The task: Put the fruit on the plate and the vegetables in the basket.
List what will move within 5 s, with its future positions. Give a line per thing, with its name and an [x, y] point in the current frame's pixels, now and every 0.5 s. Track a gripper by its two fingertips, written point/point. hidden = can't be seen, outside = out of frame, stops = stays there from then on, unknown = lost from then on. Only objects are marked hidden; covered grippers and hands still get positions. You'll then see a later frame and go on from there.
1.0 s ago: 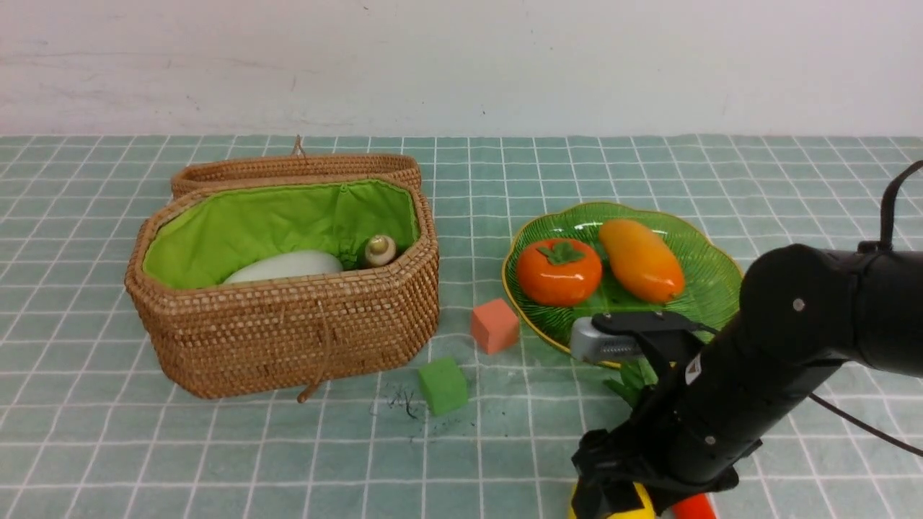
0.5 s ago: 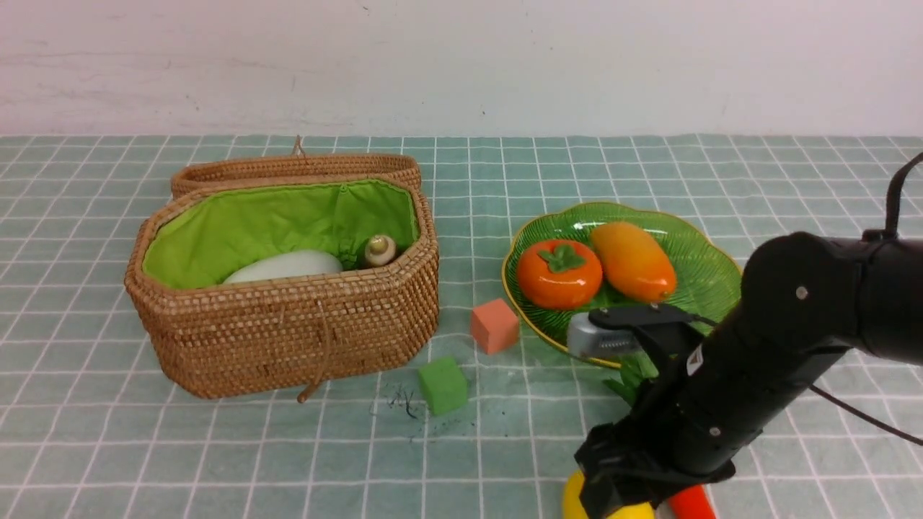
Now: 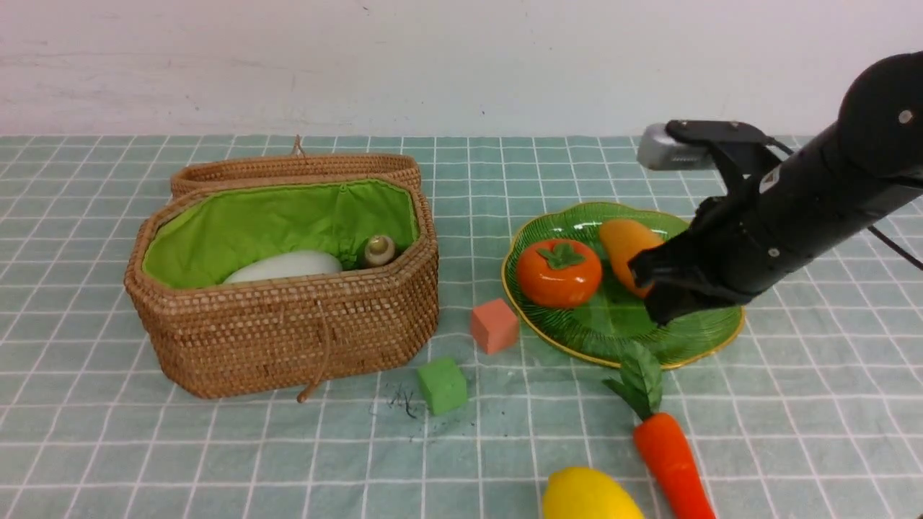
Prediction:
yellow lemon: [593, 503] [593, 503] [595, 504] [630, 280] [633, 258] [617, 315] [612, 324] [636, 324] [648, 326] stops
orange carrot with green leaves: [665, 441] [665, 441] [665, 441] [665, 441] [665, 441] [665, 441] [665, 443] [629, 445] [414, 118] [356, 163] [298, 207]
robot's right gripper: [647, 310]/[648, 310] outside/[647, 467] outside/[614, 496] [598, 273]/[654, 257] [595, 269]/[648, 260] [653, 277]/[717, 262] [643, 459]/[703, 443] [616, 481]/[647, 471] [402, 148]/[432, 133] [262, 200]/[298, 171] [383, 273]/[402, 216]

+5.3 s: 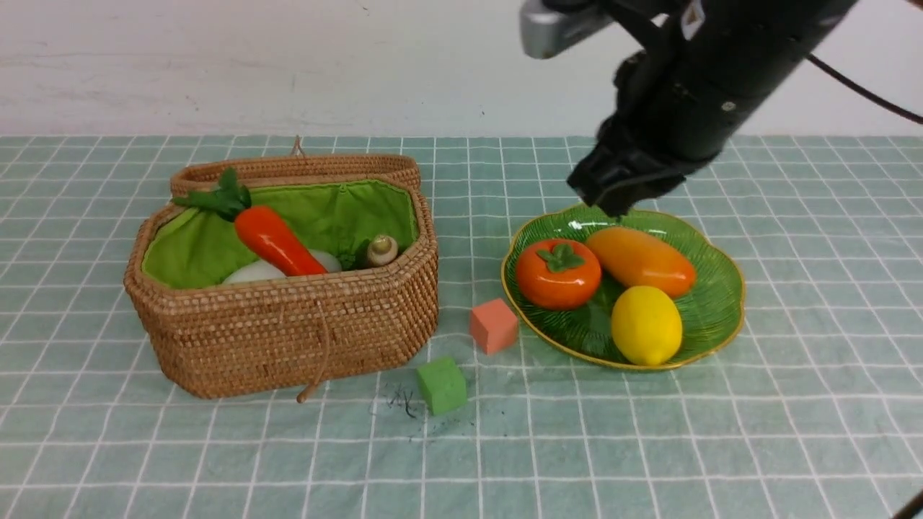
robot's right gripper: [594, 202]/[600, 198] [658, 288]/[659, 287] [654, 261]/[655, 260] [758, 391]/[760, 390] outside outside outside stops

